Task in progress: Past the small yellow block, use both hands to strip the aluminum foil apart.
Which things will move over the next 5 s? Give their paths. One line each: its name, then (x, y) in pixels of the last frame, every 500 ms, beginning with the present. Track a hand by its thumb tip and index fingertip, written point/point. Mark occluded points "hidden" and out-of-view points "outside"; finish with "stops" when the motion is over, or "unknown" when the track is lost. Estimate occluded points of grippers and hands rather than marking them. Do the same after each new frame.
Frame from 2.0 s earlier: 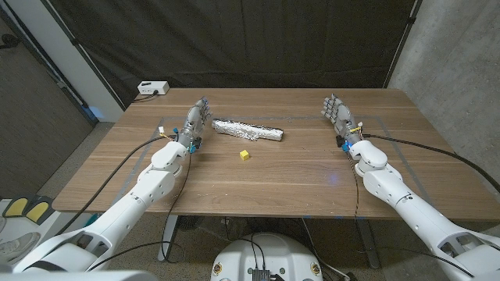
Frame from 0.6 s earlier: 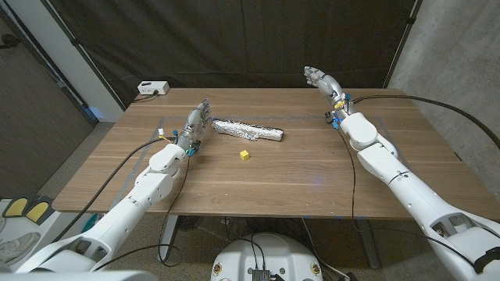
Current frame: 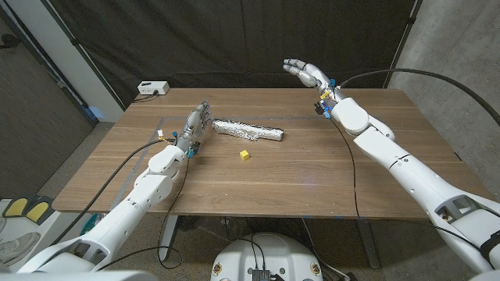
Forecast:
left robot hand: (209, 105)/(206, 101) (209, 106)/(206, 101) (209, 106)/(206, 101) (208, 106)/(205, 101) (208, 106)/(205, 101) (208, 106)/(205, 101) (208, 107)/(205, 103) (209, 109)/(206, 105) (205, 103)/(204, 100) (200, 96)/(200, 92) (195, 89)/(197, 85)
right robot hand: (284, 67)/(284, 61) (266, 75)/(267, 69) (257, 87)/(255, 82) (247, 98)/(246, 92) (242, 106)/(241, 98) (238, 113)/(236, 103) (238, 119)/(235, 110) (238, 125)/(234, 117) (241, 128)/(237, 120) (244, 130)/(240, 121) (247, 133)/(244, 123)

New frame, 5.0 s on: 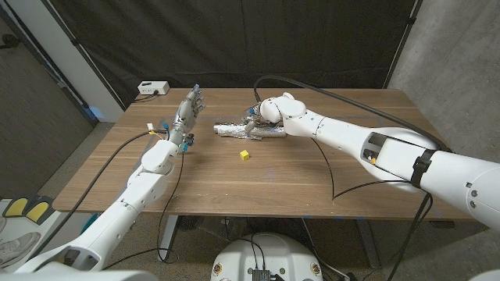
aluminum foil roll: (250, 131) (255, 130) (260, 130) (262, 130) (259, 123) (259, 112) (261, 104) (261, 101) (260, 100) (259, 98) (256, 103)
left robot hand: (195, 89)/(197, 85) (193, 84)/(195, 80) (193, 84)/(195, 80) (195, 84)/(197, 80) (197, 85)/(199, 80) (199, 85)/(202, 80) (207, 86)/(203, 82) (213, 87)/(205, 83) (218, 89)/(207, 84) (223, 91)/(209, 85) (228, 89)/(216, 84)
right robot hand: (247, 133)/(244, 123) (252, 133)/(249, 122) (257, 133)/(252, 122) (258, 131)/(254, 120) (255, 121)/(254, 112) (252, 108)/(253, 104) (256, 97)/(251, 95) (257, 93)/(250, 92) (258, 90)/(249, 91) (259, 87)/(249, 91) (256, 91)/(247, 97)

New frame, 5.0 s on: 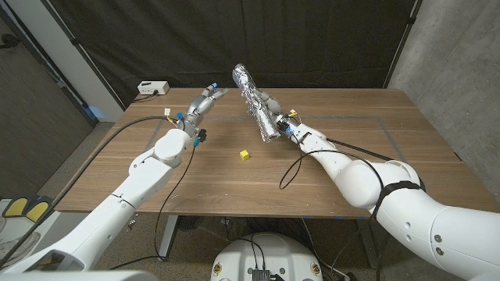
left robot hand: (228, 89)/(216, 84) (234, 87)/(226, 87) (233, 86)/(228, 98) (234, 82)/(225, 94) (238, 78)/(230, 91) (241, 74)/(233, 88) (241, 75)/(232, 88) (241, 77)/(232, 91) (242, 78)/(233, 87) (242, 78)/(234, 82) (242, 79)/(235, 76)

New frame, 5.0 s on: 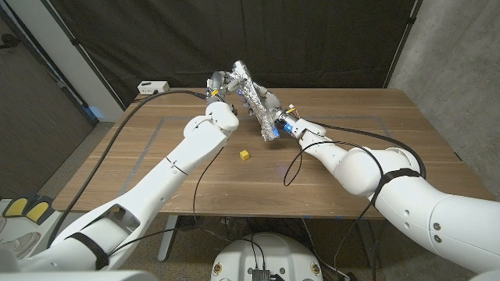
aluminum foil roll: (255, 101) (255, 102) (255, 104) (252, 110) (253, 112) (254, 111) (253, 110) (255, 108) (256, 106) (256, 101) (258, 100)
left robot hand: (242, 79)/(235, 76) (239, 84)/(235, 80) (236, 88)/(232, 86) (235, 91)/(230, 87) (234, 92)/(229, 88) (230, 92)/(225, 87) (227, 88)/(222, 81) (228, 81)/(223, 75) (230, 73)/(227, 65) (232, 66)/(230, 58) (234, 61)/(233, 52)
right robot hand: (254, 84)/(241, 93) (254, 84)/(242, 96) (255, 83)/(242, 101) (257, 82)/(240, 109) (257, 85)/(237, 112) (258, 87)/(237, 115) (260, 90)/(239, 115) (260, 90)/(241, 108) (262, 89)/(241, 106) stops

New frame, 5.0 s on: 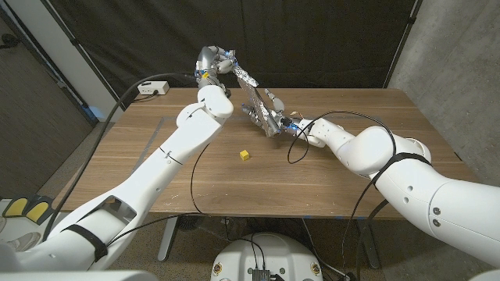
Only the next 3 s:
aluminum foil roll: (258, 100) (258, 98) (258, 96) (259, 94) (261, 98) (271, 106) (270, 103)
left robot hand: (234, 61)/(233, 52) (234, 55)/(233, 47) (234, 49)/(233, 42) (234, 43)/(233, 37) (248, 39)/(208, 18) (246, 41)/(202, 17) (238, 45)/(196, 22)

